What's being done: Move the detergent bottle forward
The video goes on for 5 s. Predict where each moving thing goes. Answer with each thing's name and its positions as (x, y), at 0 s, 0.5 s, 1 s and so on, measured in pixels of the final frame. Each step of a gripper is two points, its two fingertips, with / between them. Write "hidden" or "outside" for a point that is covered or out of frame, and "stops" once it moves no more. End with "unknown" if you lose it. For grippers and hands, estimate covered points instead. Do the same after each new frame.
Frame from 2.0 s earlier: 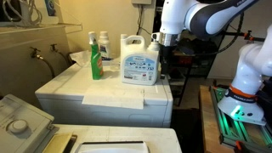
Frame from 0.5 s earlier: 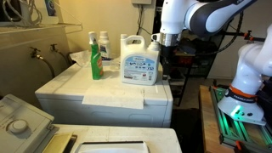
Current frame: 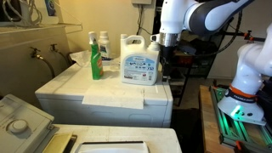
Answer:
gripper: (163, 73)/(164, 81) (163, 73)/(164, 81) (163, 73)/(164, 81) (163, 73)/(164, 81) (163, 73)/(164, 81) (163, 73)/(164, 81) (167, 67)/(169, 75) (166, 39)/(170, 43) (145, 17)/(147, 19) (135, 26)/(133, 28) (137, 31)/(136, 34)

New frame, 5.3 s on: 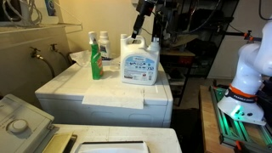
large white detergent jug: (139, 62) (139, 62) (139, 61) (138, 59) (139, 57) (139, 56) (139, 55) (139, 54) (138, 52) (138, 50) (137, 50)
gripper: (135, 35)/(133, 38) (133, 38)/(131, 40) (135, 38)/(134, 39) (135, 37)/(133, 38) (135, 36)/(133, 37) (137, 35)/(134, 35) (140, 34)/(136, 34) (140, 34)/(136, 34) (141, 33)/(137, 33) stops

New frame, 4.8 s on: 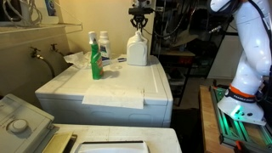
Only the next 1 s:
gripper: (142, 32)/(138, 32) (143, 32)/(138, 32) (147, 20)/(136, 20)

